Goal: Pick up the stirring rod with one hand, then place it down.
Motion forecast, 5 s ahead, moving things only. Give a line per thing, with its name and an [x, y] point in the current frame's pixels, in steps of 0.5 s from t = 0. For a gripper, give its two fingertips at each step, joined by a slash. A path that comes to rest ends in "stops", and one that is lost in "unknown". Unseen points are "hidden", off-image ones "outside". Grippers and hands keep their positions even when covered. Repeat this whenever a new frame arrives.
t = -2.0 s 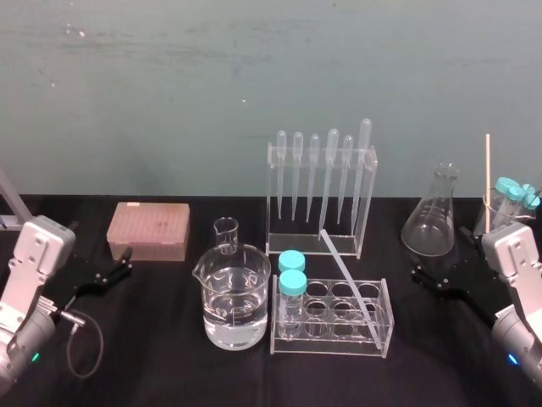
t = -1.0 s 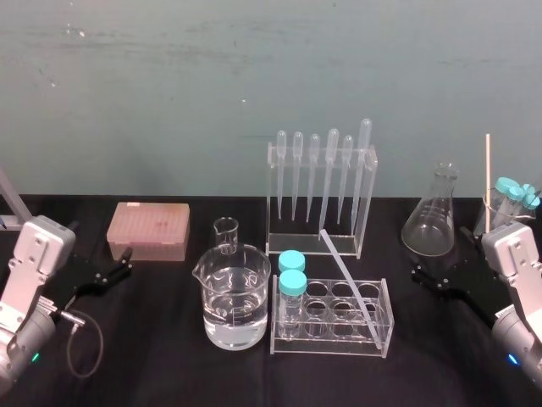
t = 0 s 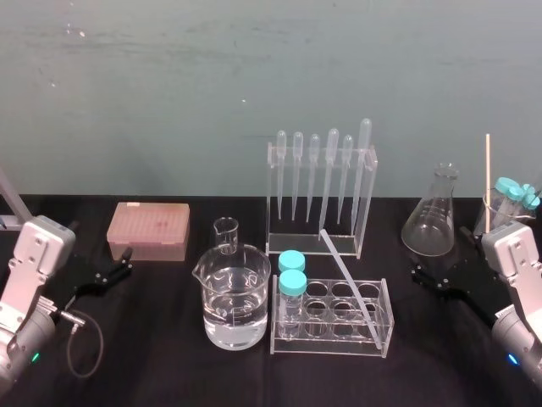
translucent white stirring rod: [351, 289] [351, 289] [351, 289] [351, 289] [351, 289] [351, 289] [352, 289] [354, 288] [355, 265] [357, 235] [358, 206]
robot's right gripper: [411, 254]/[458, 230] [412, 254]/[458, 230] [405, 218]/[456, 186] [332, 232]/[375, 188] [313, 257]/[348, 224] [311, 267]/[345, 237] [313, 264]/[342, 238] [322, 257]/[335, 245] [330, 253]/[333, 250] [332, 244]/[335, 241] [342, 170]/[346, 167]

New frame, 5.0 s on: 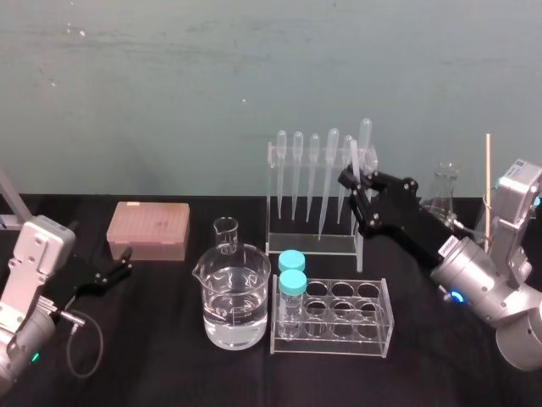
translucent white stirring rod: [358, 206] [368, 207] [374, 211] [374, 210] [373, 210] [373, 210] [373, 210] [373, 210] [374, 211] [374, 212] [368, 234]
robot's right gripper: [342, 170]/[346, 167] [354, 172]/[358, 169] [360, 177]/[364, 174] [359, 176]/[363, 173] [359, 176]/[362, 173] [359, 176]/[362, 173] [359, 176]/[362, 173] [359, 176]/[362, 173] [359, 176]/[362, 173] [359, 177]/[363, 174] [352, 200]/[355, 197]

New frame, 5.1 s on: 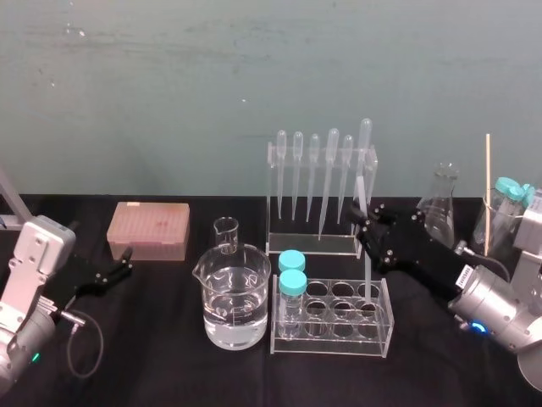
translucent white stirring rod: [366, 240] [357, 259] [357, 270] [357, 281] [354, 287] stops
robot's right gripper: [347, 208]/[350, 204] [337, 228]/[339, 224] [330, 251]/[333, 248] [331, 254]/[333, 251] [328, 255]/[333, 247] [319, 262]/[337, 238] [311, 258]/[338, 221] [339, 194]/[377, 161] [383, 256]/[422, 235] stops

